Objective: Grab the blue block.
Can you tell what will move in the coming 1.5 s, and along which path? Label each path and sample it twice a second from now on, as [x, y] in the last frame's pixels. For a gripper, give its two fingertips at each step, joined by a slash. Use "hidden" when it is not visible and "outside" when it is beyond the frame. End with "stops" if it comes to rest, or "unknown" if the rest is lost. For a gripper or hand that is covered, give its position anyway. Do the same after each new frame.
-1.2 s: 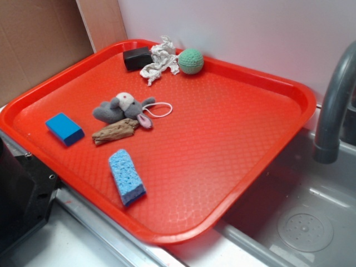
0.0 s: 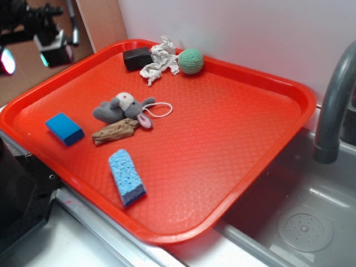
robot's right gripper: [19, 77]/[65, 68] [38, 115]/[80, 100] [50, 135]/[90, 123] [53, 139]/[84, 130]

